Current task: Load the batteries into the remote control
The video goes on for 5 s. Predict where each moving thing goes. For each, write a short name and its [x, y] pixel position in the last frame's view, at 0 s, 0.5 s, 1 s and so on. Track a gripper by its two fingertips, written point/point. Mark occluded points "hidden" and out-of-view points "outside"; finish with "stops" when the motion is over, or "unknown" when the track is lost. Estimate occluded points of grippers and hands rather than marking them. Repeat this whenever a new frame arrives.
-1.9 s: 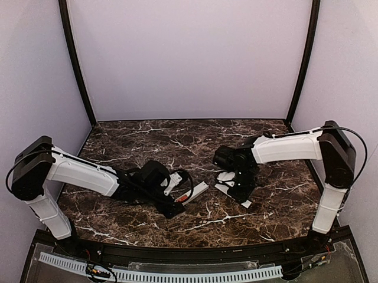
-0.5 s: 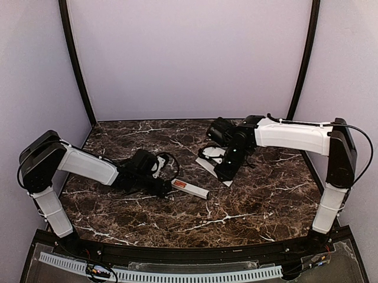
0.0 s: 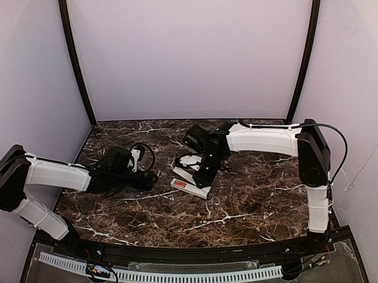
white remote control: [190, 189] [190, 189] [190, 189] [190, 189] [190, 189] [190, 189] [192, 196] stops
white battery cover: [192, 179] [188, 183] [190, 186] [190, 187] [190, 187] [189, 187] [192, 194] stops
robot's left gripper: [138, 173]/[157, 178] [134, 174]/[154, 177] [134, 174]/[154, 177] [134, 174]/[154, 177] [134, 175]/[153, 178] [133, 175]/[152, 177] [145, 182]/[159, 183] [155, 189]/[168, 189] [162, 185]/[174, 186] [170, 185]/[179, 187] [173, 188]/[179, 190]
robot's right gripper: [199, 186]/[202, 181] [195, 190]/[198, 185] [197, 193]/[199, 187] [197, 193]/[199, 187] [197, 196]/[201, 188] [197, 196]/[199, 191] [200, 203]/[203, 197] [199, 205]/[203, 194] [201, 193]/[205, 186] [204, 196]/[206, 192] [206, 200]/[208, 197]

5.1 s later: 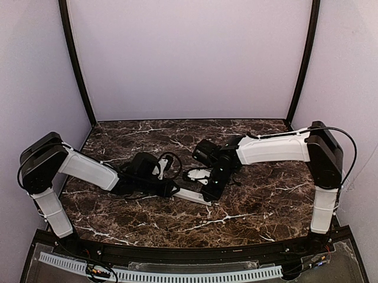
robot's right gripper: [206, 200]/[208, 197] [212, 198]/[217, 192] [213, 203]/[218, 200] [208, 201]/[212, 199] [211, 204]/[218, 202] [210, 204]/[217, 202] [206, 204]/[214, 203] [207, 202]/[214, 202] [208, 200]/[214, 201] stops

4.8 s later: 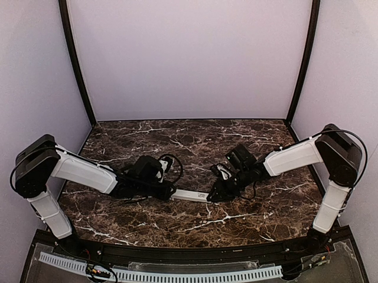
white remote control: [191, 196] [190, 196] [190, 200] [191, 204] [191, 205] [191, 205] [191, 204] [189, 200] [199, 174] [202, 168] [201, 166]
white battery cover: [191, 195] [190, 195] [190, 199] [191, 203] [191, 203] [191, 203] [191, 203] [189, 199] [199, 173] [202, 167] [201, 165]
robot's left gripper: [168, 188]/[175, 190] [171, 189]/[174, 190] [173, 188]/[175, 189] [178, 197]/[180, 198] [165, 190]/[177, 195] [182, 202]/[193, 212] [183, 206]/[192, 214] [185, 204]/[191, 208] [196, 177]/[200, 182] [199, 172]/[202, 178] [200, 170]/[202, 176]
robot's right gripper: [208, 199]/[213, 199] [209, 199]/[212, 199] [209, 199]/[212, 199] [209, 198]/[213, 199] [211, 191]/[222, 192] [227, 159]/[243, 158] [233, 160]/[247, 160] [232, 163]/[246, 162] [236, 156]/[242, 149] [225, 165]/[224, 155] [210, 161]/[208, 153]

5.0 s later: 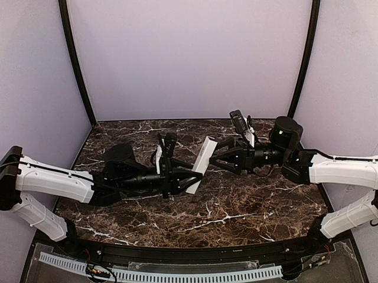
white remote control: [201, 166] [203, 165] [204, 164] [205, 165] [203, 184] [200, 187] [199, 190] [200, 192] stops
white battery cover: [201, 165] [202, 164] [203, 163] [204, 166] [202, 185] [199, 188] [198, 191] [200, 193] stops
robot's left gripper: [200, 170]/[202, 176] [199, 170]/[201, 176] [190, 162]/[198, 177] [146, 147]/[163, 151] [131, 156]/[149, 157] [130, 156]/[148, 157] [129, 158]/[148, 159] [130, 159]/[148, 160] [141, 150]/[161, 151] [143, 160]/[162, 157] unknown
robot's right gripper: [210, 161]/[207, 153] [204, 159]/[202, 154] [203, 155]/[202, 152] [203, 157]/[207, 155] [198, 179]/[203, 175] [193, 183]/[197, 178] [190, 187]/[194, 183] [191, 193]/[197, 185] [189, 171]/[204, 158] [233, 156]/[248, 152] unknown

